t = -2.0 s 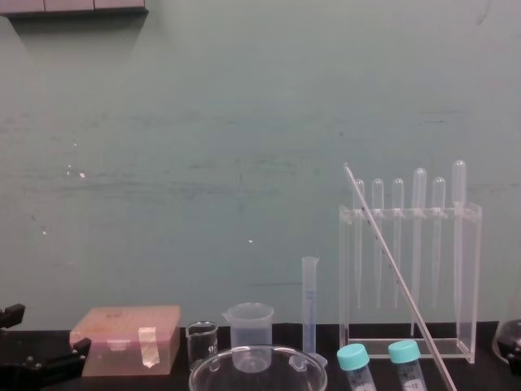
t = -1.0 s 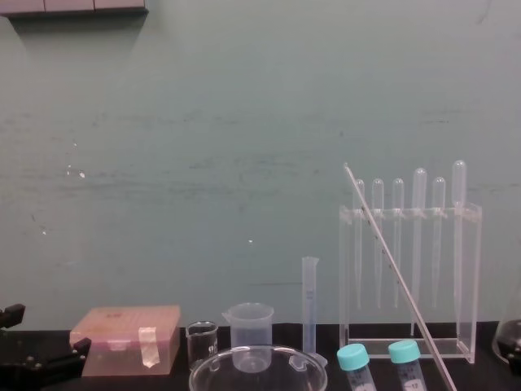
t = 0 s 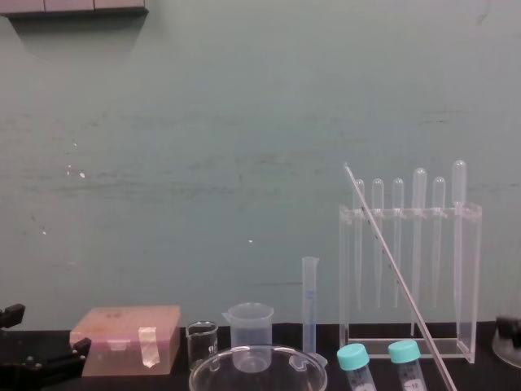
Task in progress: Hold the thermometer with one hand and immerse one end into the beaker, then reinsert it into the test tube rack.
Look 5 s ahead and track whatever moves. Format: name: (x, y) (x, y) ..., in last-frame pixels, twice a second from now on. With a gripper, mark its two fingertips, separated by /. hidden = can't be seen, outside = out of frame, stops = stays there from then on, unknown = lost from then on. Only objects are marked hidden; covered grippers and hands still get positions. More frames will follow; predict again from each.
glass thermometer with red bulb: (414, 308) (414, 308) (414, 308) (414, 308) (414, 308) (414, 308) (413, 306) (410, 296) (435, 254) (442, 153) (334, 97)
right gripper: (519, 339)/(501, 326) (463, 245)/(438, 243) (413, 219)/(399, 219) (367, 239)/(377, 236) (340, 250)/(363, 246) (346, 248)/(361, 245) (357, 242)/(360, 241) (357, 226)/(359, 225) (395, 173)/(398, 172) (413, 63)/(416, 64) outside

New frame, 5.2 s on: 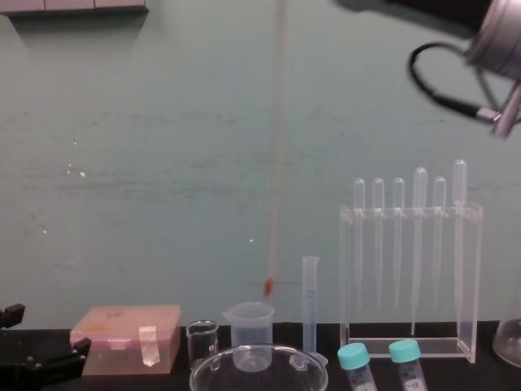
glass thermometer with red bulb: (279, 80) (271, 164) (264, 249) (260, 266) (258, 266) (256, 266) stops
right gripper: outside outside (224, 178)/(228, 177) (222, 179)/(226, 177) (219, 180)/(223, 178) (217, 181)/(221, 178) stops

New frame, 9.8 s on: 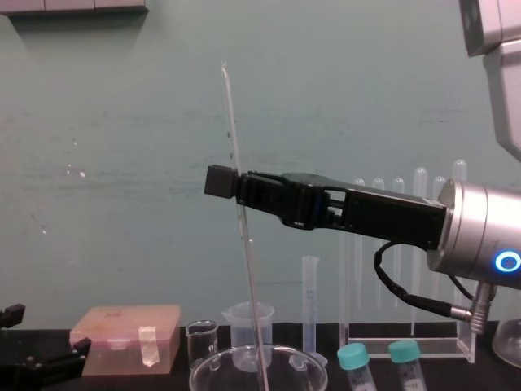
glass thermometer with red bulb: (250, 265) (250, 264) (251, 252) (254, 191) (334, 41) (431, 108) (464, 191) (458, 235) (452, 269) (448, 287) (447, 293)
right gripper: (209, 180)/(213, 178) (209, 180)/(213, 178) (211, 164)/(214, 162) (217, 84)/(220, 84) outside (406, 13)/(409, 15) (432, 90)/(436, 90) (422, 142)/(425, 141) (415, 184)/(418, 183) (408, 203)/(414, 201) (402, 207)/(413, 203)

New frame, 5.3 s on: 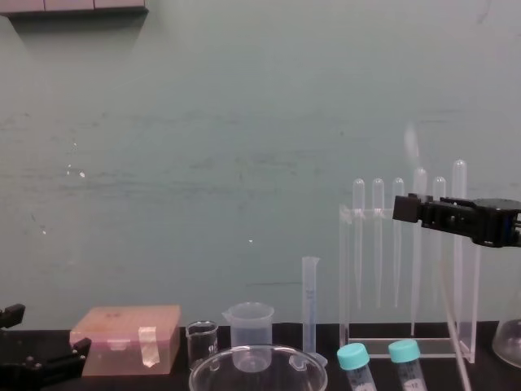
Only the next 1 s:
glass thermometer with red bulb: (446, 297) (432, 302) (417, 307)
right gripper: (398, 209)/(412, 204) (441, 247)/(445, 240) (484, 285)/(478, 277)

